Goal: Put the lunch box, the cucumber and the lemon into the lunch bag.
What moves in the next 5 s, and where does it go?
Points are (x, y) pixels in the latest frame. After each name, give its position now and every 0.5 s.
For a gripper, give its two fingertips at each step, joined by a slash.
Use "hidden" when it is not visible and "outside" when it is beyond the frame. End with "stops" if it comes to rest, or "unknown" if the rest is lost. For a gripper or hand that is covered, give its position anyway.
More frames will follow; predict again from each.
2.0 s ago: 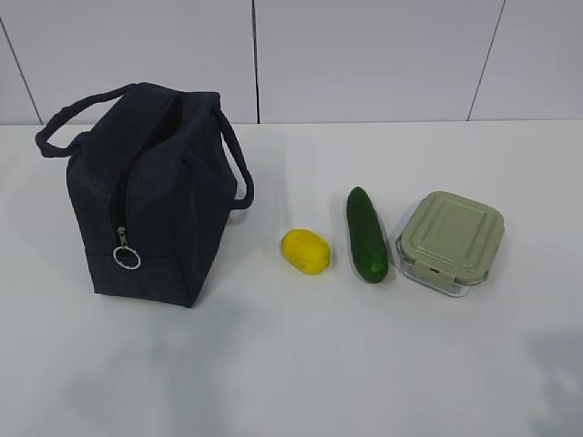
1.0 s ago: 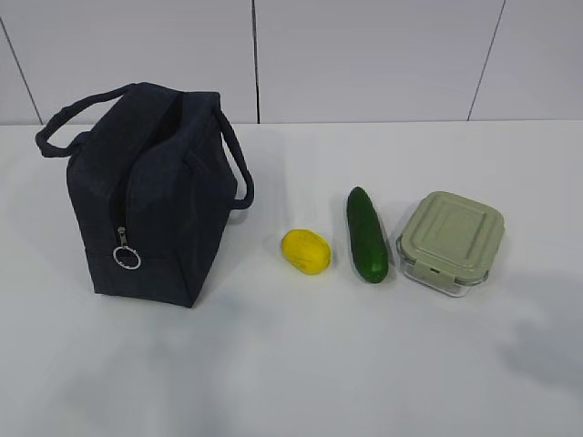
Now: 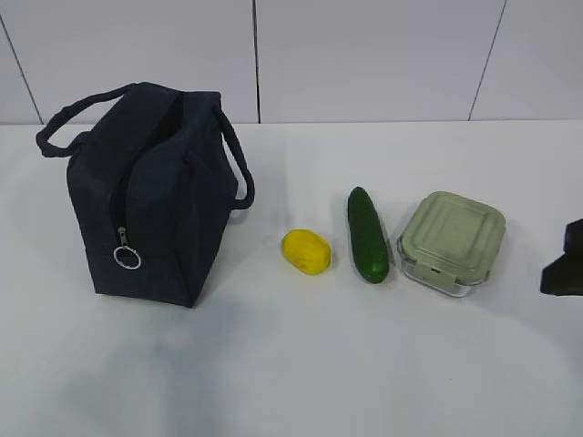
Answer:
robot's right gripper: (548, 284)/outside (507, 237)/(554, 262) (495, 216)/(528, 243) (480, 228)/(502, 255) (497, 220)/(512, 247) (498, 216)/(514, 243) (500, 214)/(519, 248) (487, 230)/(500, 269) (486, 217)/(498, 254) (484, 225)/(497, 260) (478, 221)/(492, 255)

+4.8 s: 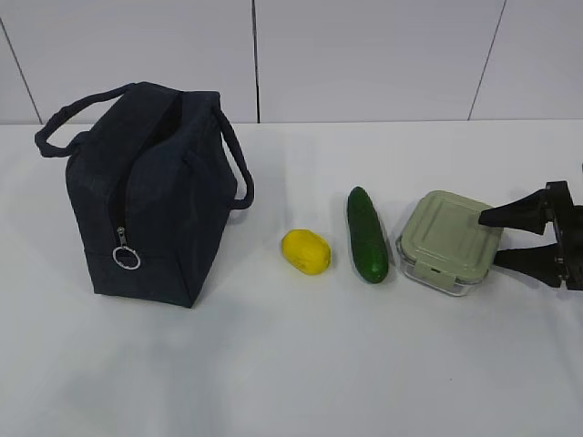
green-lidded lunch box: (449, 242) (449, 242) (448, 242) (444, 241) (443, 240) (441, 240) (441, 239) (439, 239) stops
robot's right gripper: (483, 222)/(496, 256) (479, 223)/(493, 256) (474, 223)/(486, 258) (461, 232)/(474, 267) (462, 227)/(474, 263) (463, 231)/(473, 260) (462, 234)/(472, 262) (462, 233)/(472, 261) stops

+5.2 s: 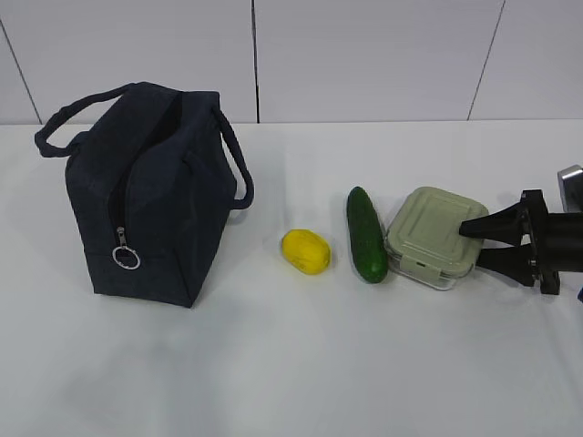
green-lidded lunch box: (436, 238) (436, 236) (432, 235) (429, 235) (427, 235) (425, 235) (424, 235) (423, 236) (422, 238) stops
robot's right gripper: (464, 233)/(473, 257) (464, 230)/(475, 259) (452, 229)/(463, 258) (449, 225)/(460, 254) (449, 226)/(460, 252) (448, 228)/(458, 252) (448, 230)/(457, 252) (447, 230)/(456, 252) (446, 232)/(456, 253) stops

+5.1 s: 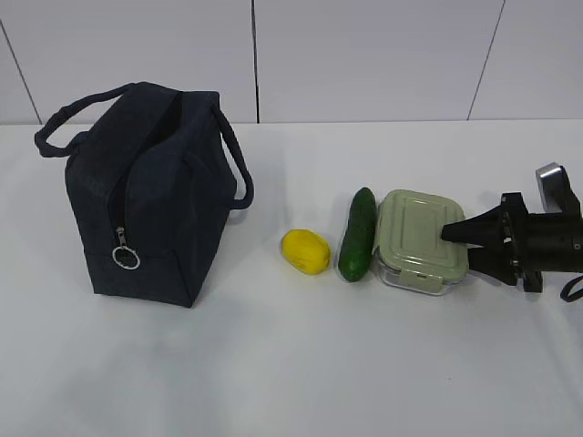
green-lidded lunch box: (420, 242) (420, 242) (420, 242) (420, 242) (420, 243) (420, 243) (420, 243) (421, 243) (422, 240) (426, 223) (434, 195)
robot's right gripper: (445, 235)/(454, 256) (445, 236)/(454, 256) (445, 235)/(454, 255) (445, 236)/(453, 256) (445, 237)/(453, 257) (444, 237)/(453, 257) (444, 237)/(453, 257) (445, 236)/(454, 256) (445, 237)/(454, 258) (448, 227)/(457, 248) (456, 202)/(466, 222)

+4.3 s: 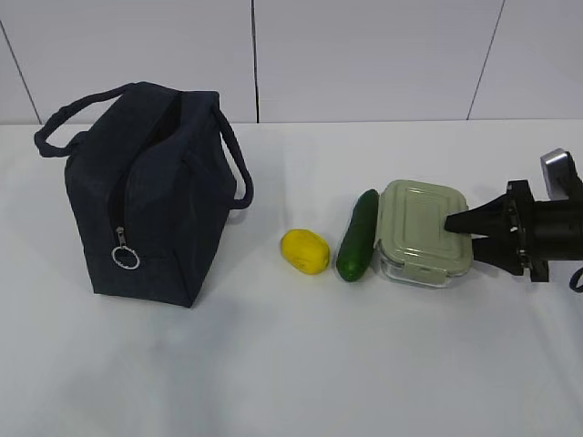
dark navy lunch bag: (148, 194) (148, 194) (148, 194) (148, 194) (148, 194) (148, 193) (169, 183) (188, 176) (203, 175) (218, 173) (236, 164)
green-lidded lunch box: (424, 233) (431, 205) (439, 178) (428, 148) (391, 139) (368, 118) (362, 99) (351, 94) (333, 109) (315, 124) (303, 136)
robot's left gripper: outside outside outside outside (9, 132)/(37, 129) (81, 114)/(107, 110) (130, 139)/(130, 139) (196, 119)/(196, 119) (235, 111)/(235, 111) (240, 111)/(240, 111) (269, 100)/(269, 100)
robot's right gripper: (448, 226)/(457, 247) (453, 215)/(462, 236) (465, 172)/(474, 193) (454, 137)/(462, 161) (420, 127)/(428, 153) (399, 106)/(405, 135) (393, 87)/(397, 119) (383, 66)/(387, 99) (350, 75)/(355, 108) (345, 112)/(353, 141) (339, 140)/(348, 168)

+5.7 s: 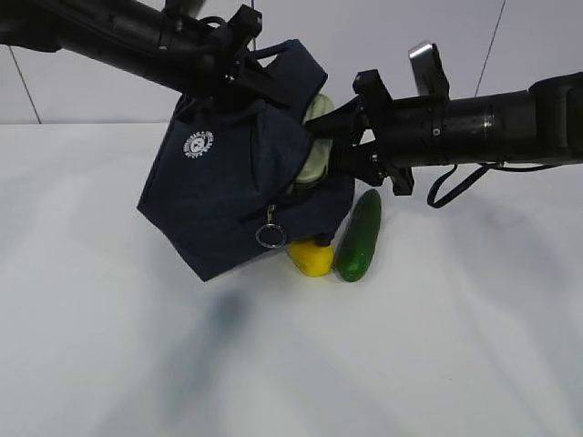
dark navy lunch bag: (248, 165) (247, 163) (247, 162) (247, 166) (253, 174) (255, 176) (234, 174) (200, 175) (184, 181) stops
green-lidded lunch box: (284, 142) (276, 147) (268, 151) (254, 166) (258, 176) (260, 182) hidden hidden hidden hidden hidden
green cucumber: (359, 236) (359, 236) (359, 236) (362, 236) (375, 239) (407, 237) (438, 230) (420, 235) (418, 235) (423, 235) (431, 233)
yellow lemon: (311, 254) (311, 254) (311, 254) (313, 255) (324, 258) (333, 260) stops
robot's left gripper: (292, 105)/(292, 105) (291, 102)/(291, 102) (289, 99)/(289, 99) (289, 98)/(289, 98) (285, 98)/(285, 98) (279, 102)/(279, 102) (223, 102)/(223, 102) (159, 122)/(159, 122) (145, 140)/(145, 140) stops
robot's right gripper: (304, 131)/(316, 156) (294, 130)/(307, 155) (283, 140)/(296, 164) (264, 155)/(279, 178) (264, 157)/(280, 181) (263, 152)/(277, 178) (284, 138)/(295, 164) (300, 138)/(318, 156) (378, 147)/(406, 151) (414, 180)/(454, 179) (409, 205)/(453, 201)

